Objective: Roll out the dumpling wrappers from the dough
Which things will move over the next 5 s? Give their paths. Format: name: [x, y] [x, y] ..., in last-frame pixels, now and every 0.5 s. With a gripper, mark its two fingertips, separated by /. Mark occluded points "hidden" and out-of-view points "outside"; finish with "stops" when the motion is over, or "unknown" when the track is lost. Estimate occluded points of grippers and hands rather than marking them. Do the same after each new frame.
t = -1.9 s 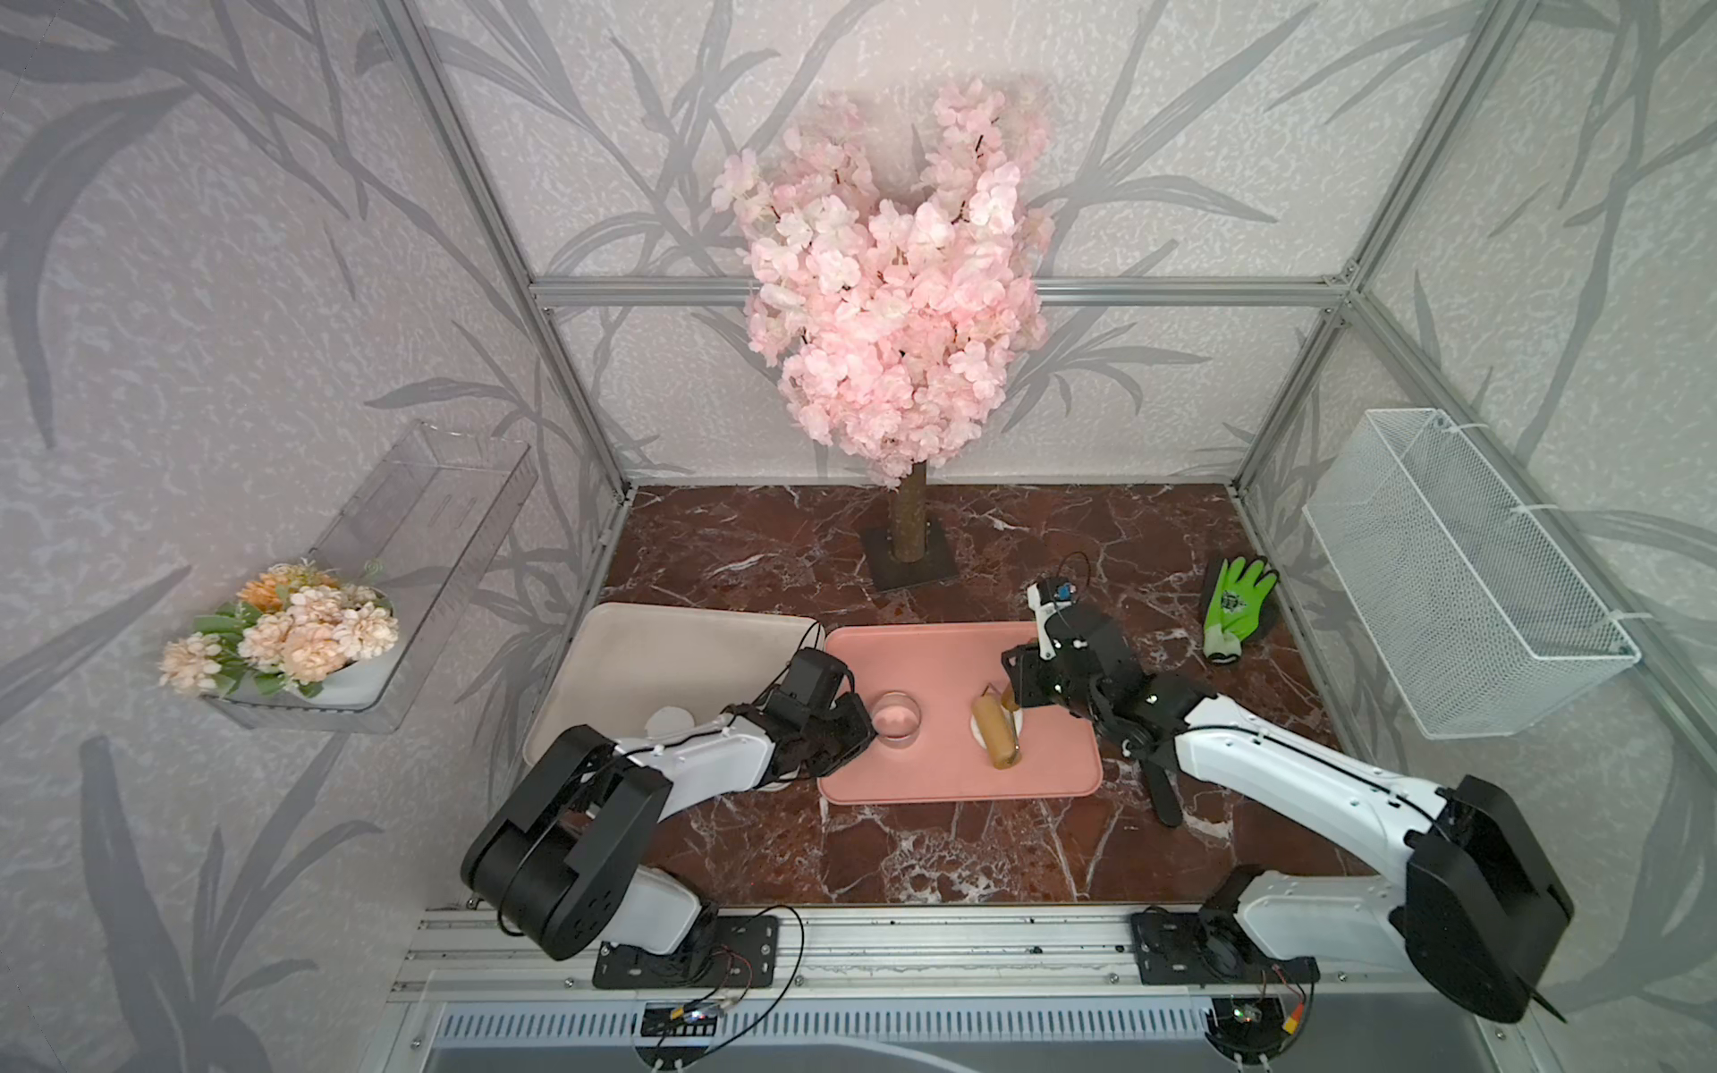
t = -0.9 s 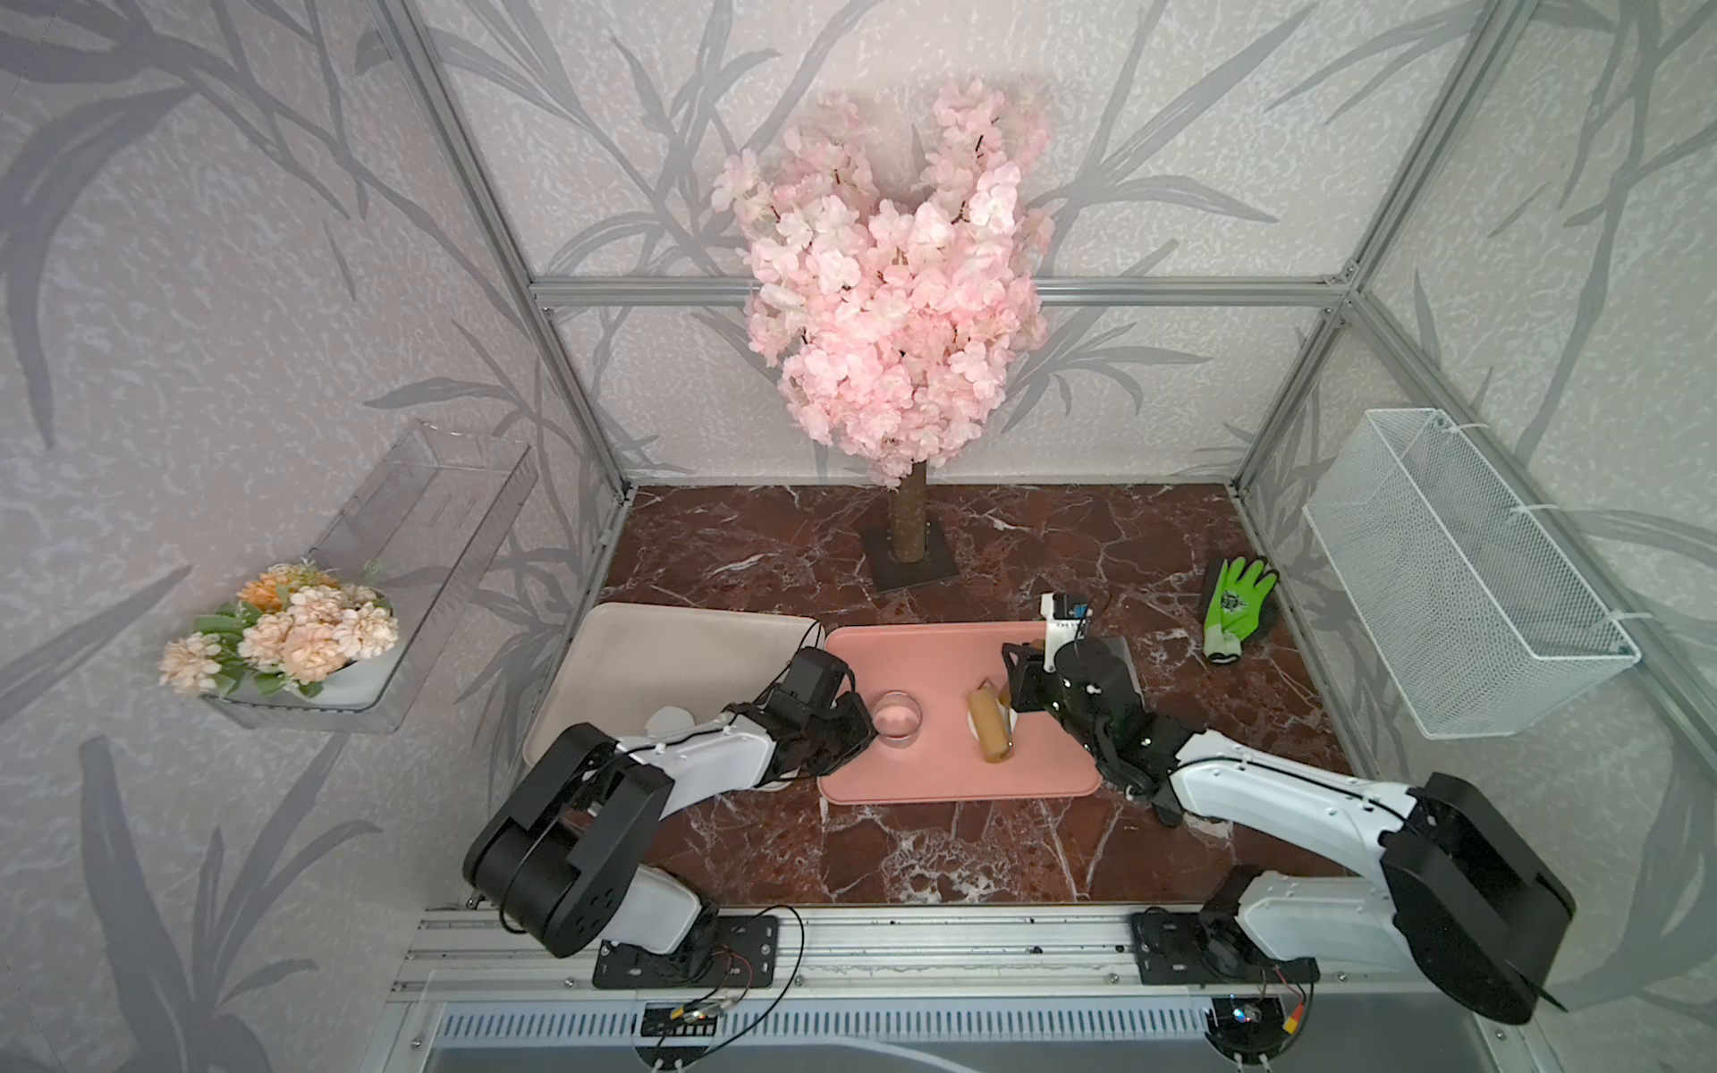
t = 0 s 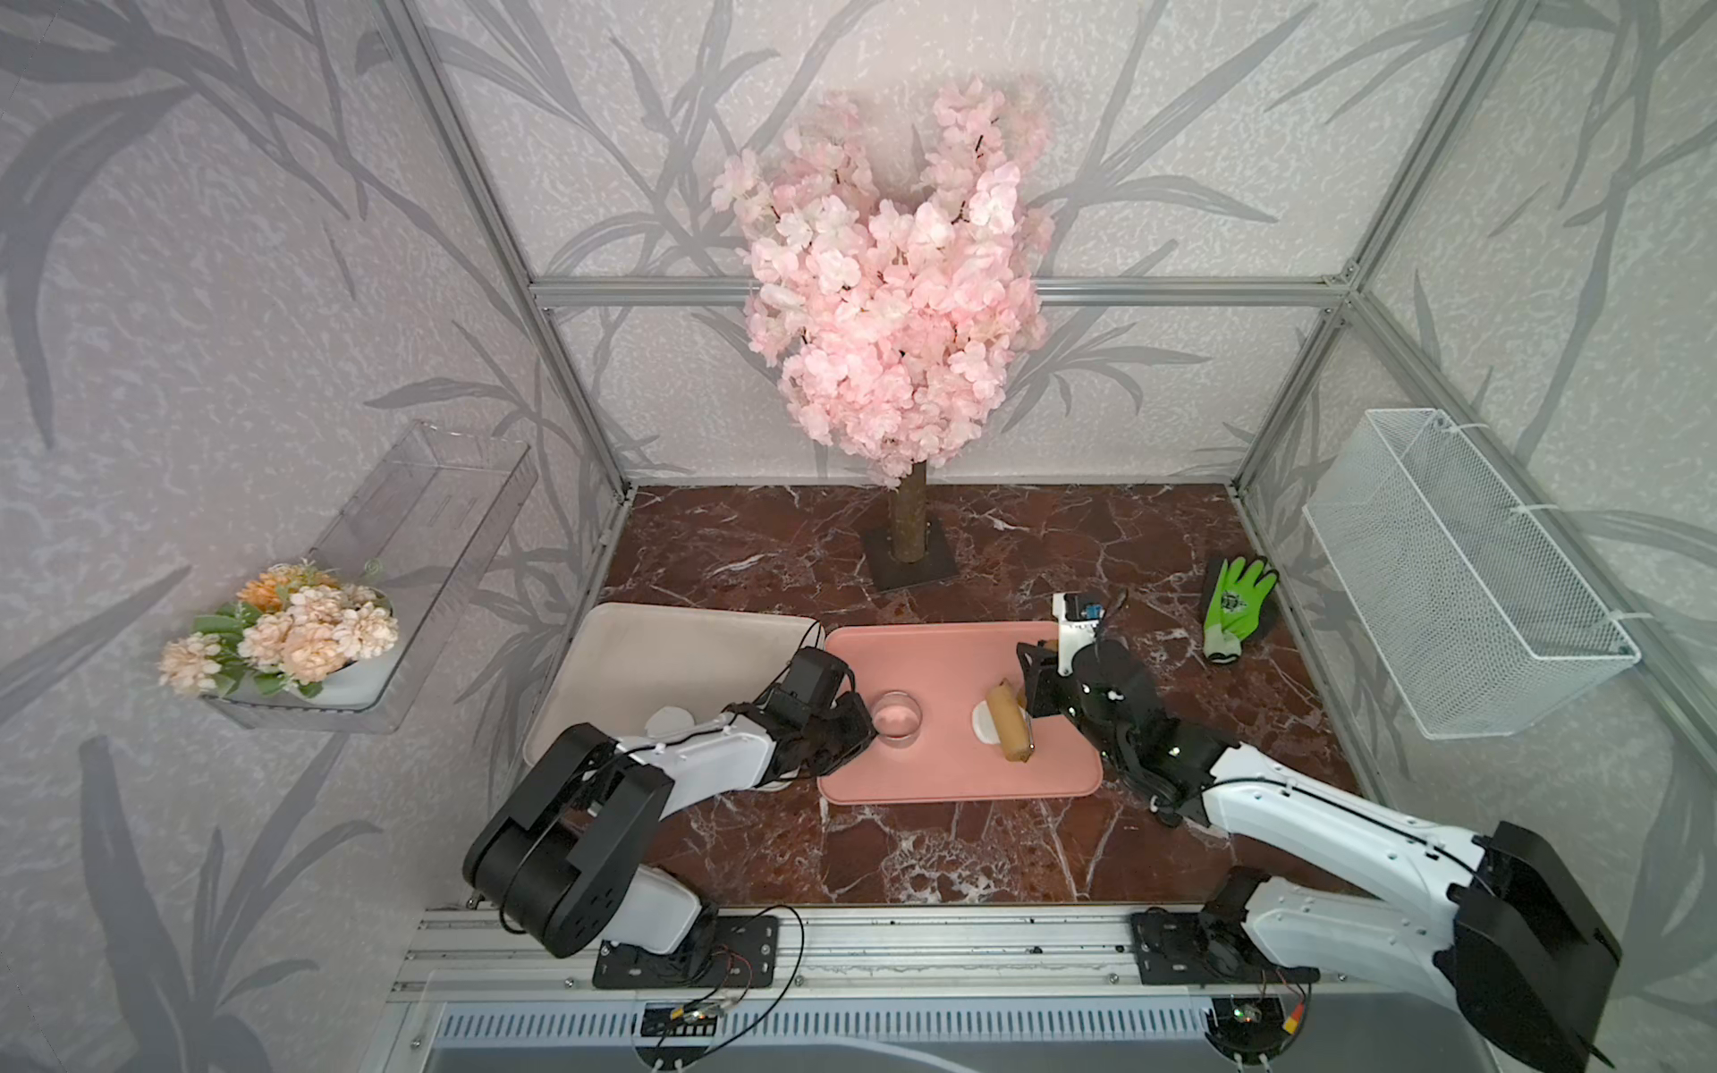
robot's right gripper: [1017, 647]/[1036, 645] [1003, 642]/[1023, 640] [996, 644]/[1014, 643] [995, 642]/[1013, 642] [990, 647]/[1008, 647] [990, 651]/[1008, 648] [1034, 649]/[1053, 649] [1056, 651]/[1075, 653] [1065, 652]/[1086, 654] [1036, 620]/[1056, 618] [1016, 631]/[1036, 630]

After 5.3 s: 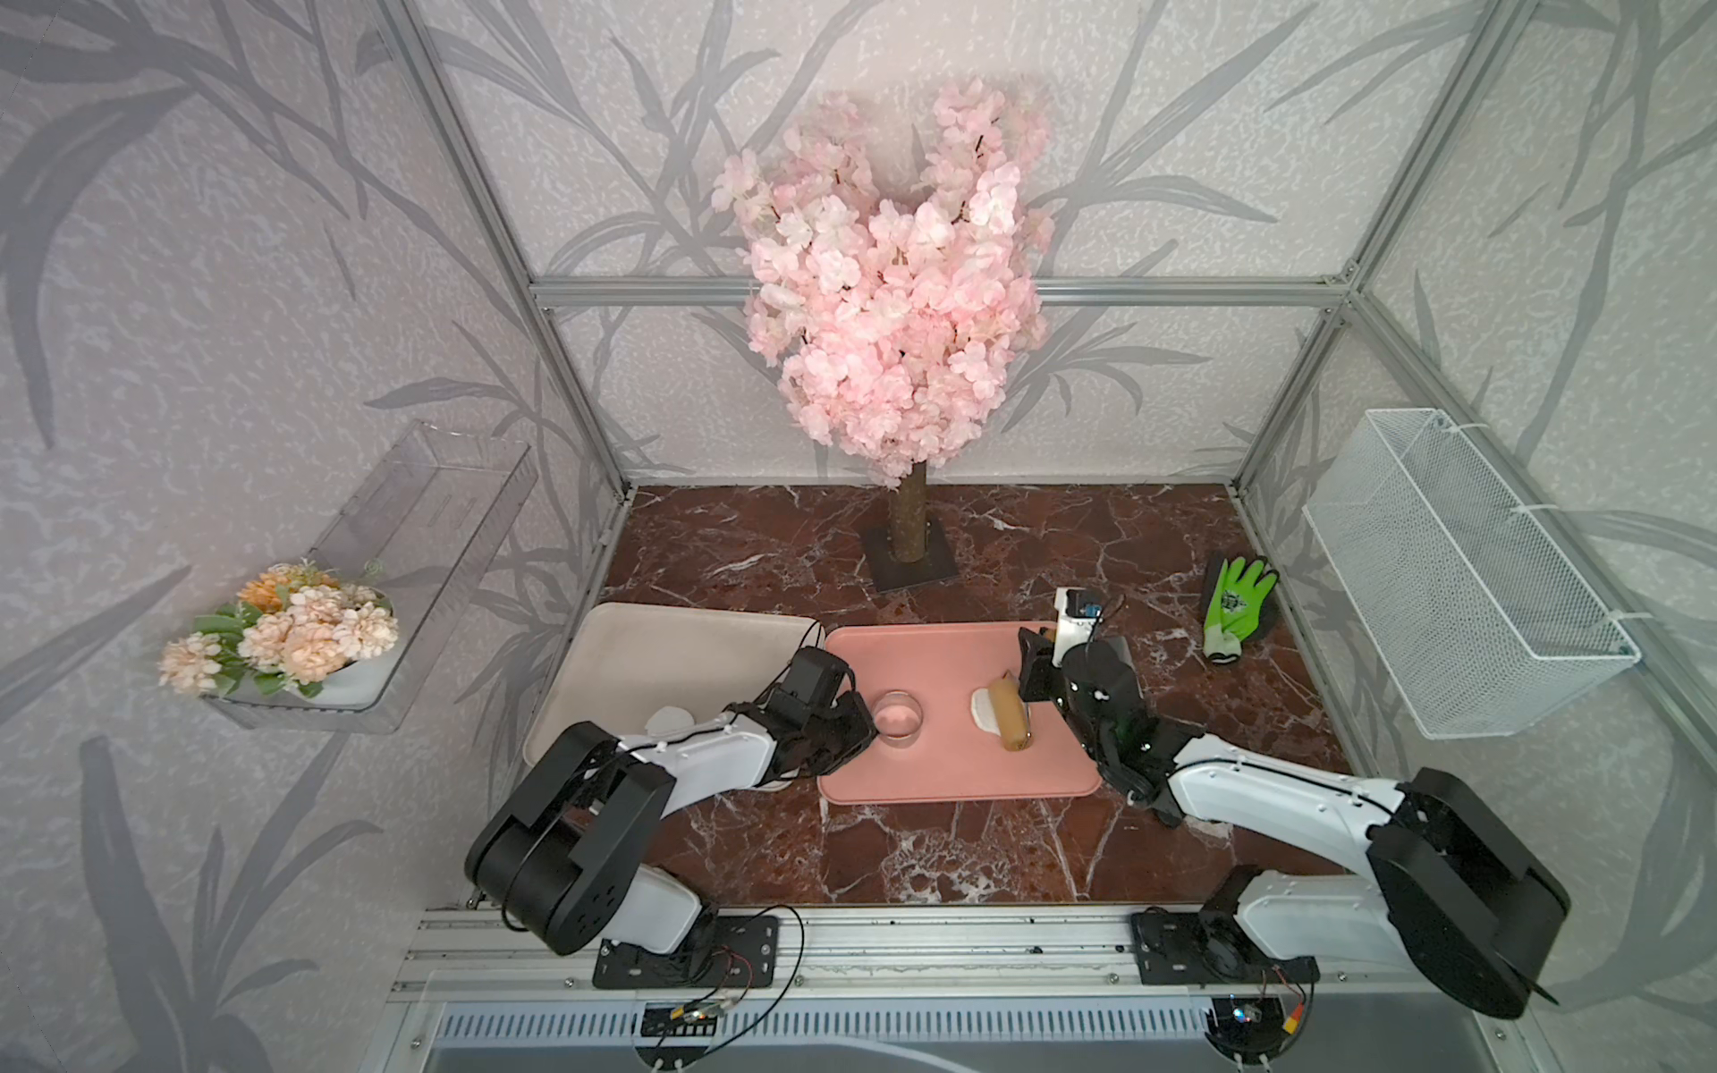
robot's right gripper: [1022, 633]/[1041, 633] [986, 634]/[1004, 633] [982, 640]/[1001, 636] [1015, 639]/[1034, 637] [1046, 643]/[1067, 643] [1039, 631]/[1060, 628] [1002, 626]/[1021, 622] [989, 634]/[1007, 632] [976, 632]/[994, 628] [992, 629]/[1011, 625] [1032, 629]/[1052, 629]

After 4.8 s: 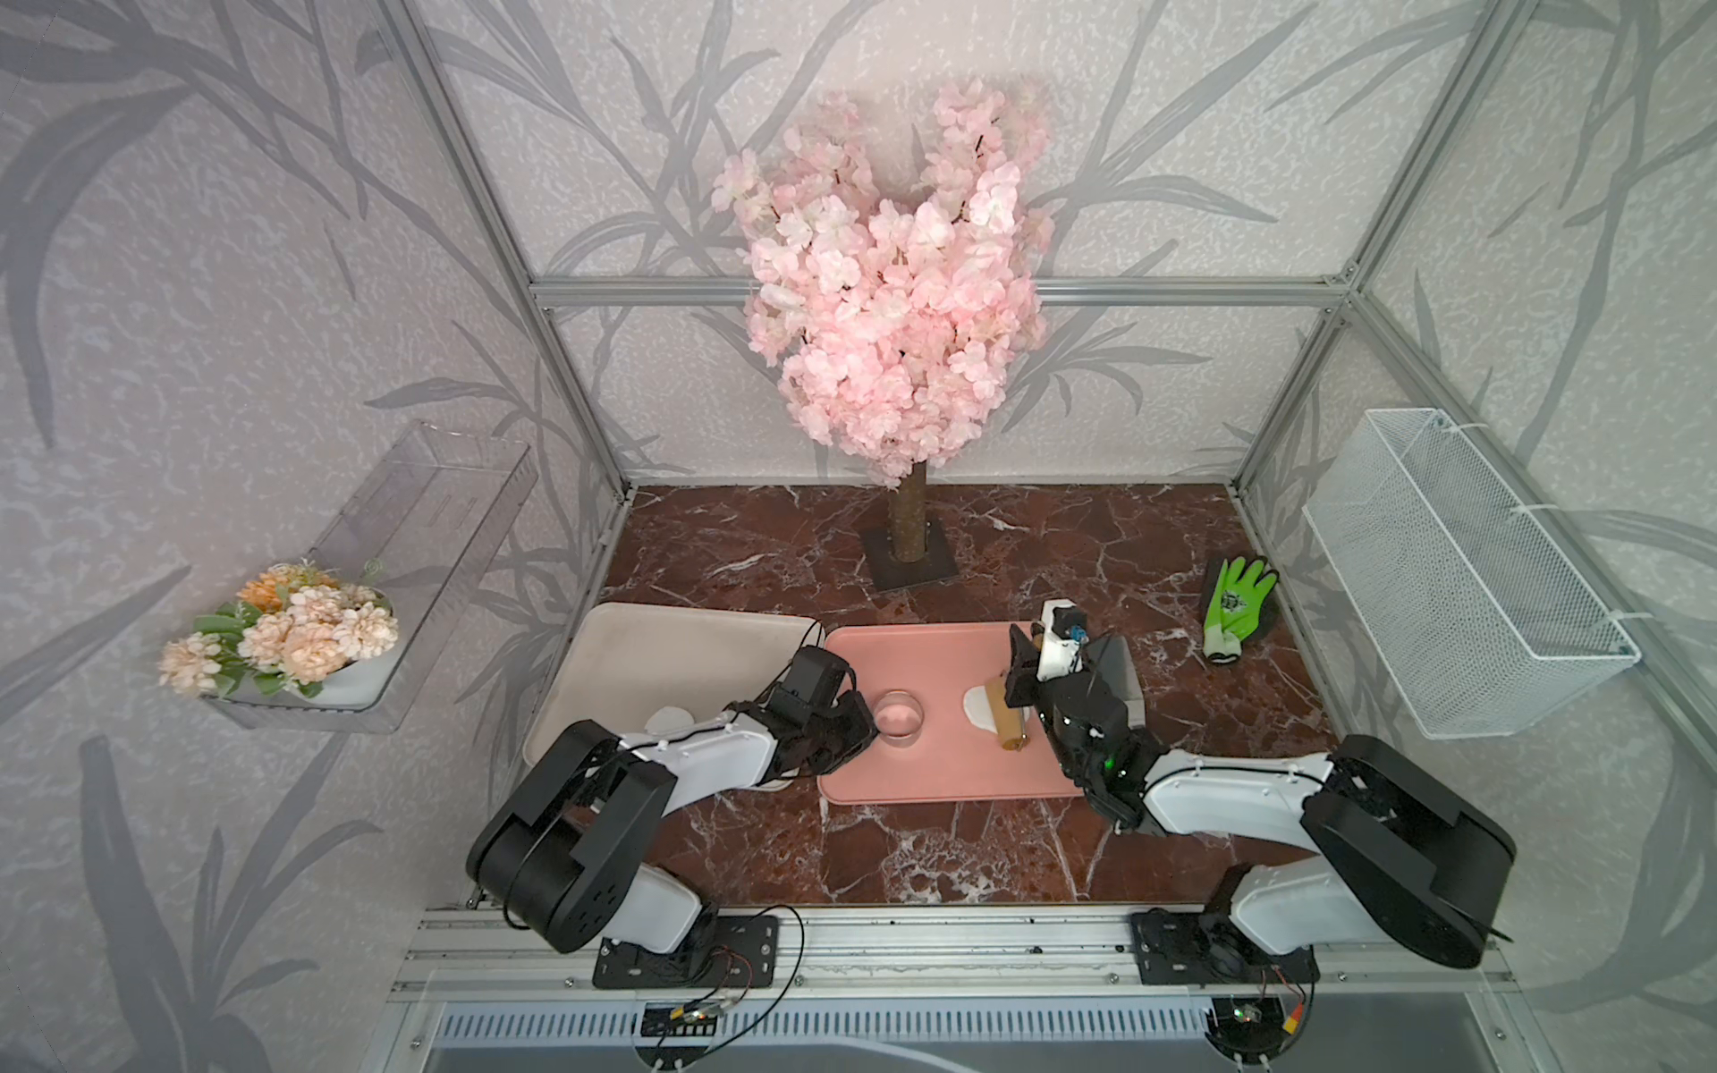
wooden dough roller: [1020, 697] [1052, 697] [1044, 676] [1020, 683] [996, 689] [976, 696] [1000, 690] [1020, 683] [1033, 676] [1036, 673] [1004, 689]
robot's right gripper: [1013, 628]/[1033, 626] [1047, 630]/[1068, 631] [1026, 607]/[1048, 603] [1001, 622]/[1021, 620] [989, 628]/[1007, 628] [972, 629]/[990, 627] [992, 606]/[1011, 603] [1029, 629]/[1049, 629] [1057, 633]/[1077, 634] [1024, 603]/[1045, 600] [997, 629]/[1016, 627]

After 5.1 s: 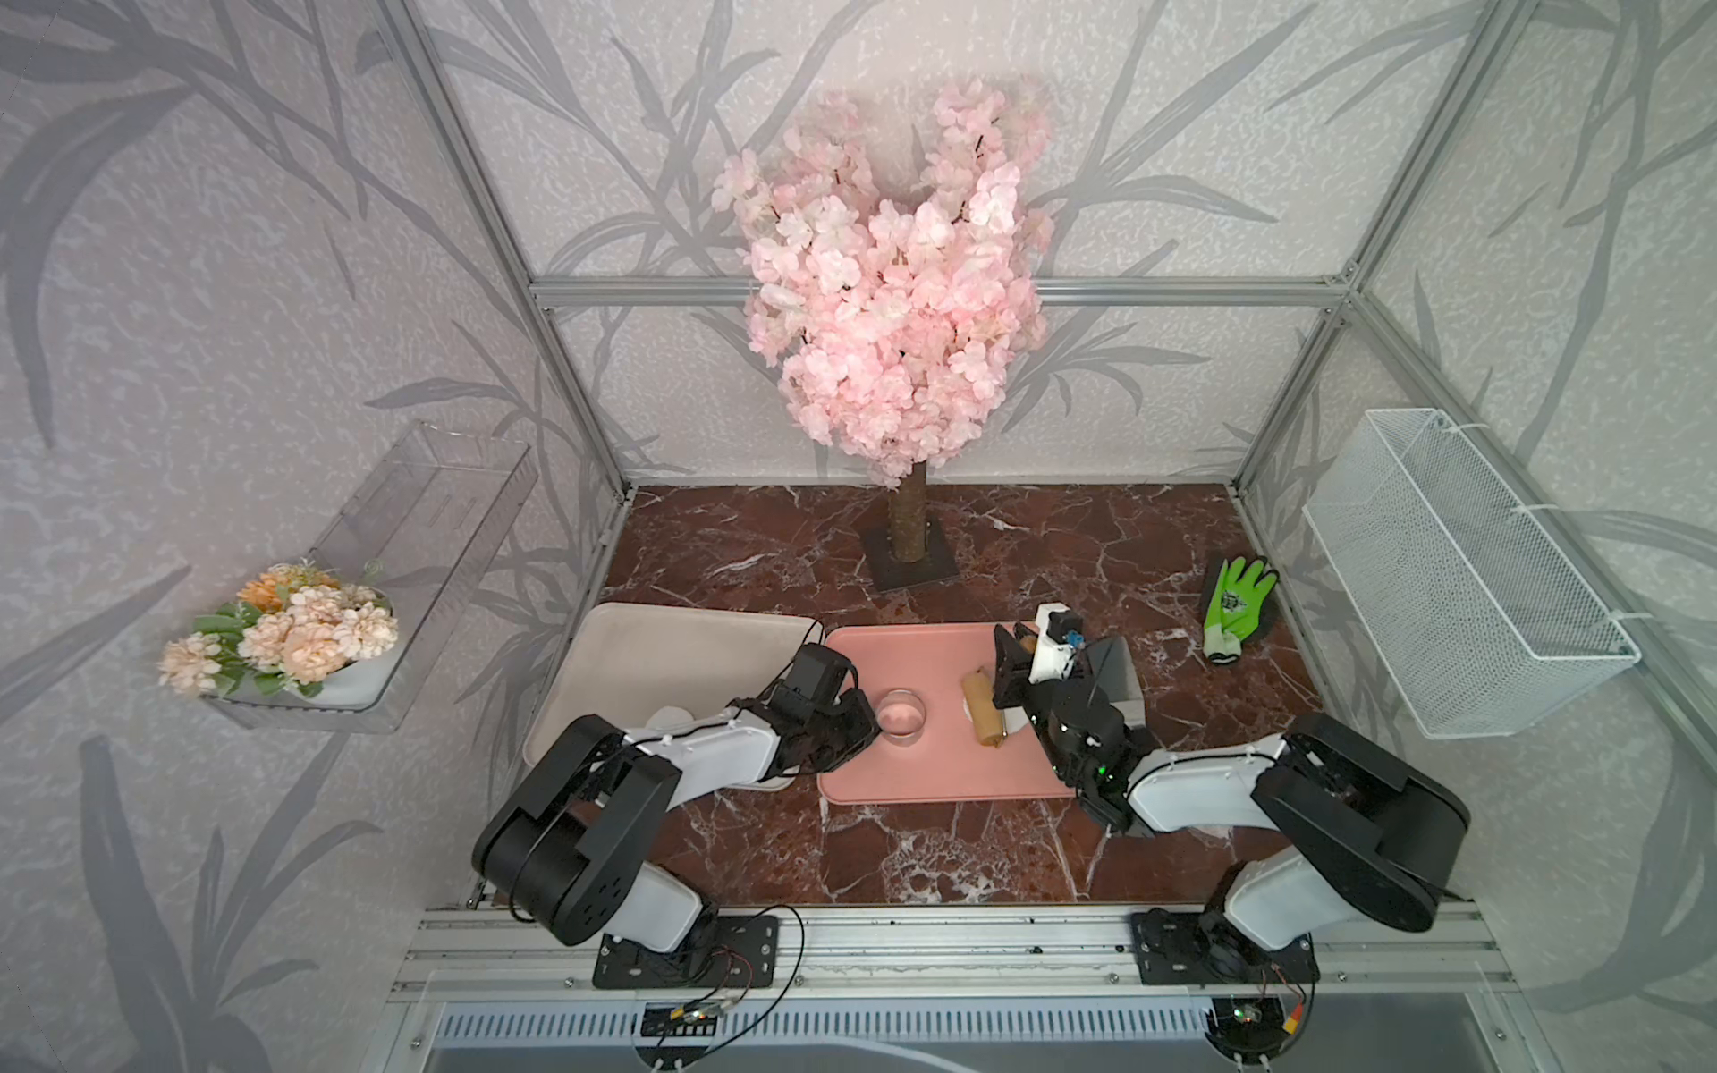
robot's right gripper: [994, 630]/[1013, 628] [976, 634]/[994, 632] [985, 625]/[1004, 621] [1013, 618]/[1031, 617] [996, 619]/[1013, 619] [979, 624]/[996, 624] [1002, 608]/[1020, 606] [1006, 627]/[1023, 626] [996, 630]/[1012, 630] [983, 635]/[999, 634] [1030, 617]/[1048, 617]

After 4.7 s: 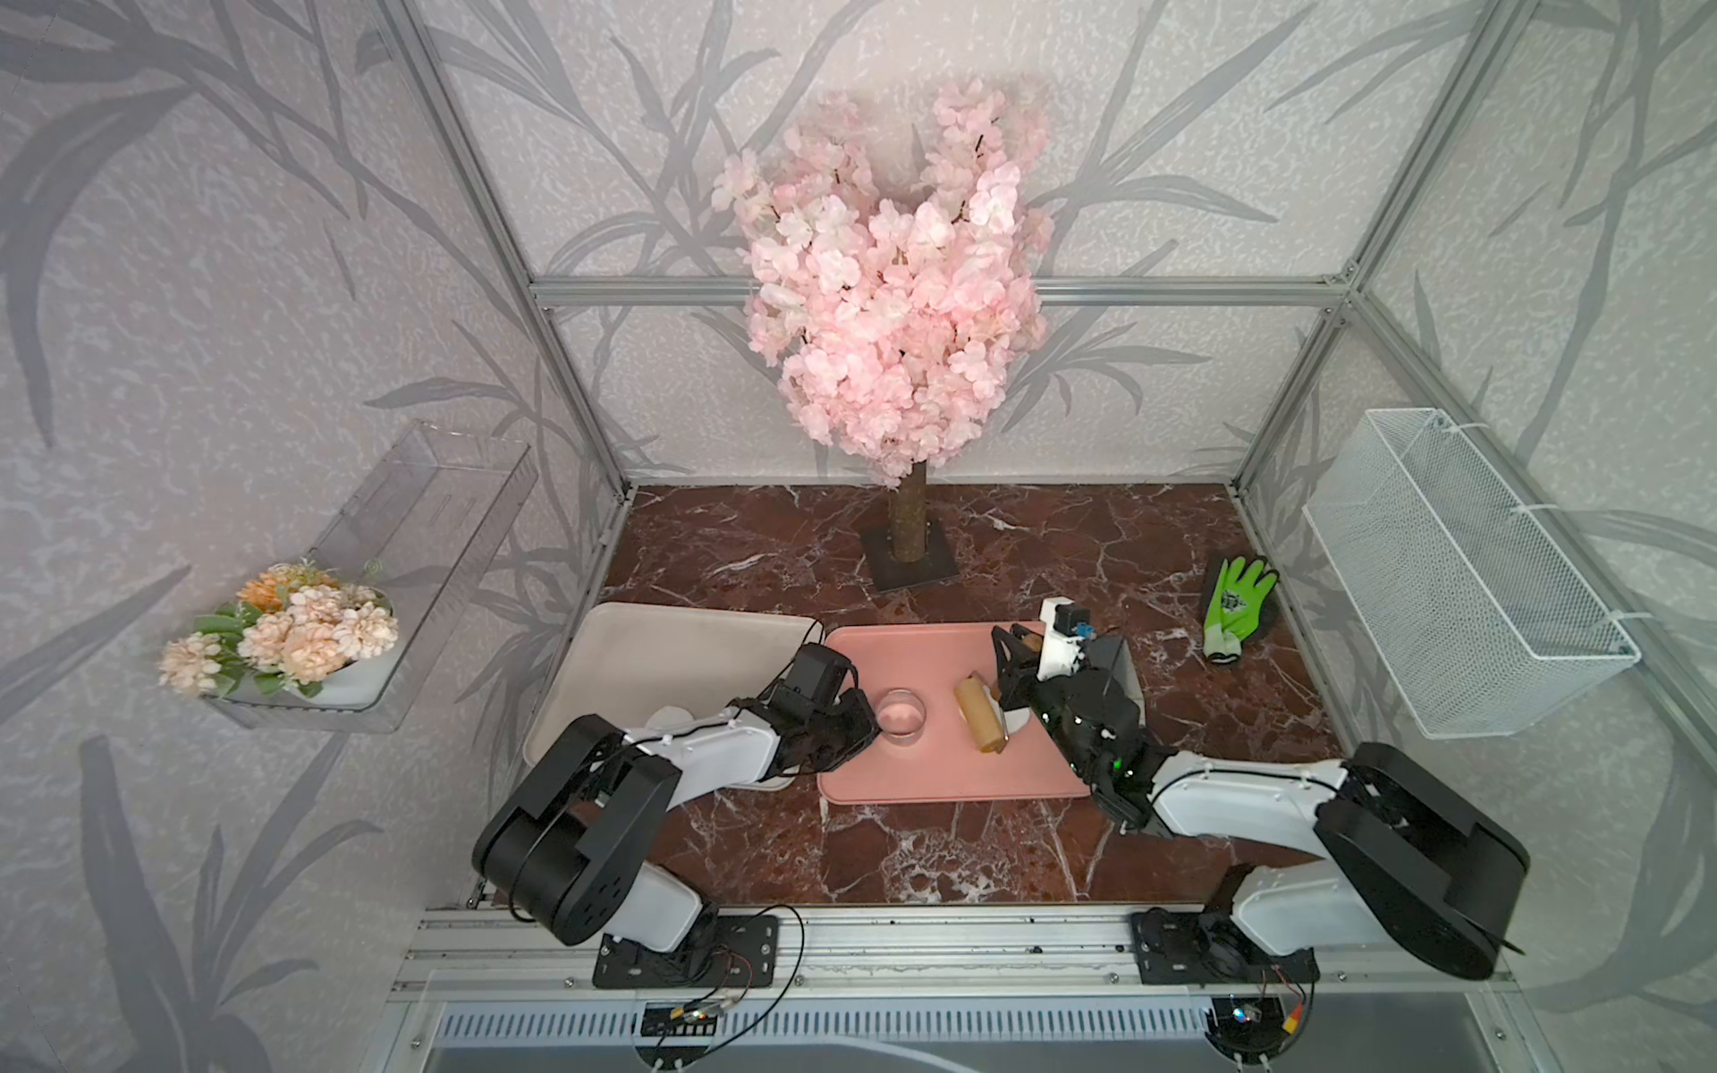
wooden dough roller: [1001, 697] [1020, 689] [990, 697] [988, 698] [1018, 690] [1041, 695] [1054, 695] [1046, 695] [1029, 698] [1004, 703] [1011, 703]
robot's right gripper: [994, 628]/[1012, 626] [1022, 621]/[1039, 622] [996, 630]/[1011, 631] [986, 631]/[1002, 630] [1013, 624]/[1031, 624] [1055, 633]/[1073, 635] [1071, 635]/[1091, 638] [1043, 628]/[1062, 627] [1035, 624]/[1053, 624] [1017, 639]/[1033, 640] [1018, 636]/[1034, 639]

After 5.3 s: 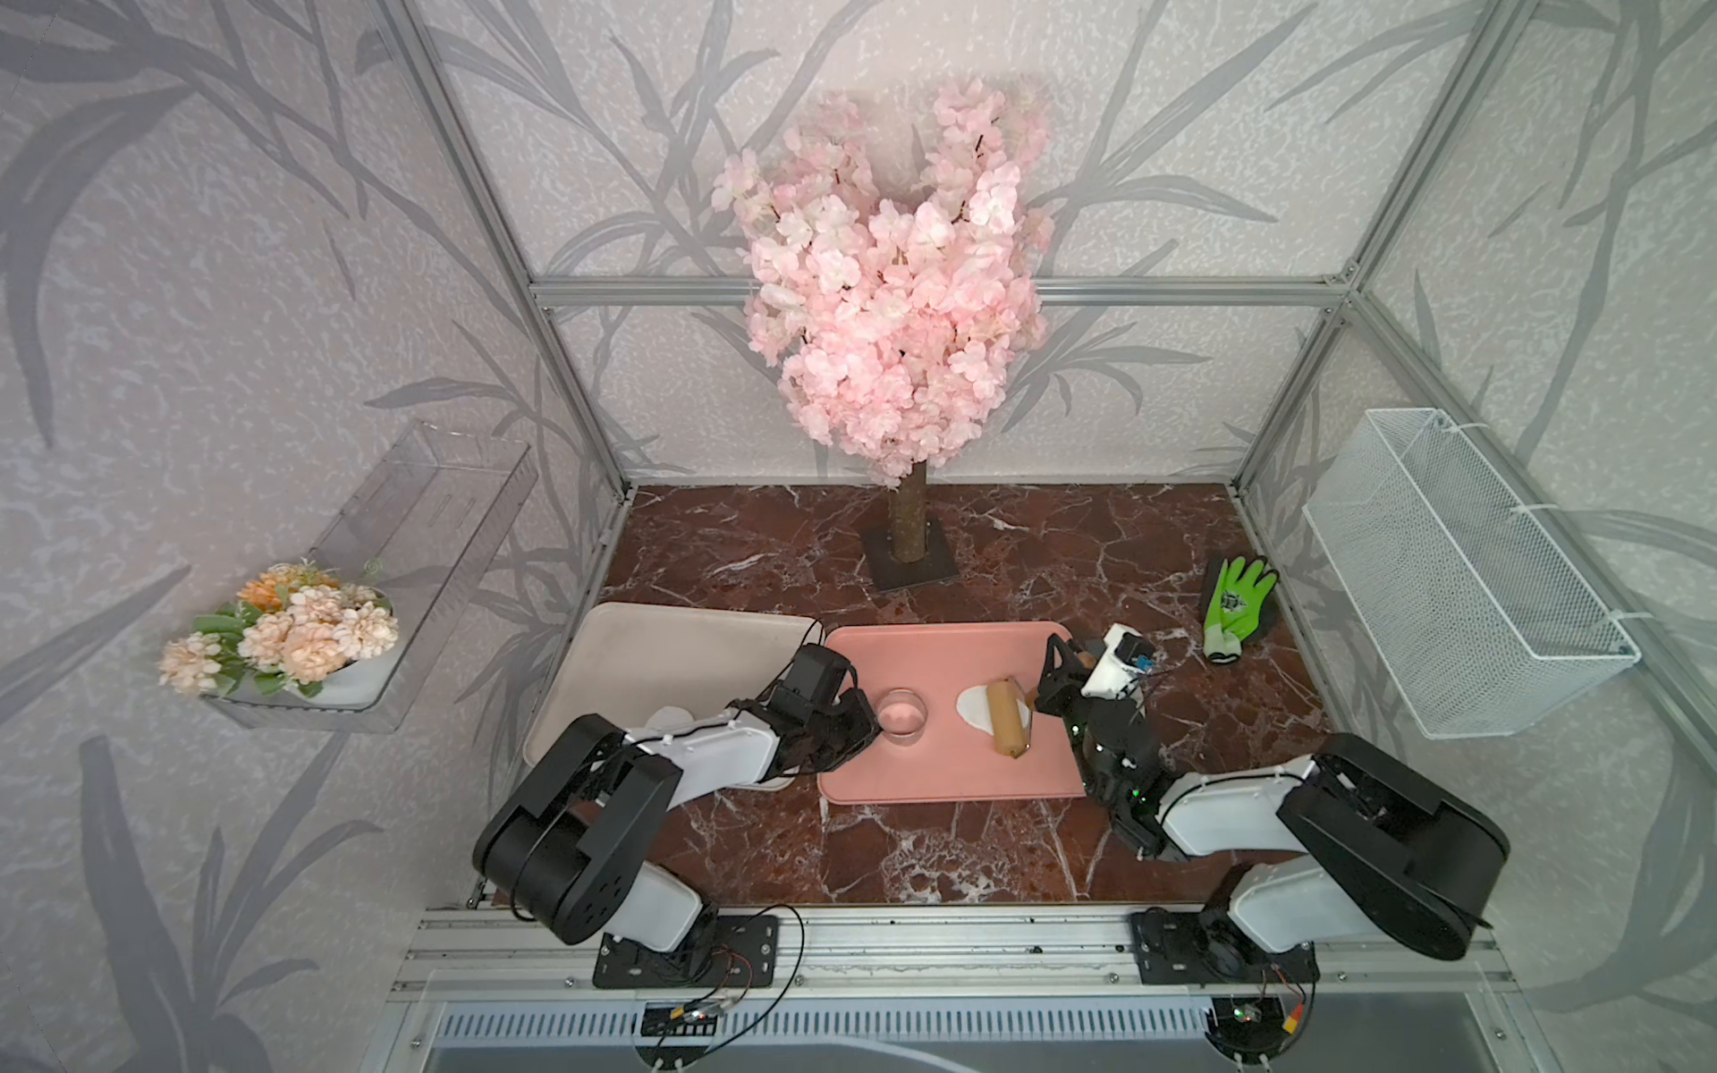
robot's right gripper: [1052, 640]/[1068, 644] [1067, 639]/[1084, 645] [1059, 633]/[1077, 636] [990, 641]/[1007, 643] [1032, 642]/[1049, 645] [1058, 637]/[1076, 641] [1000, 639]/[1018, 641] [1068, 634]/[1086, 640] [1033, 625]/[1051, 628] [1005, 635]/[1022, 638] [1047, 633]/[1065, 639]

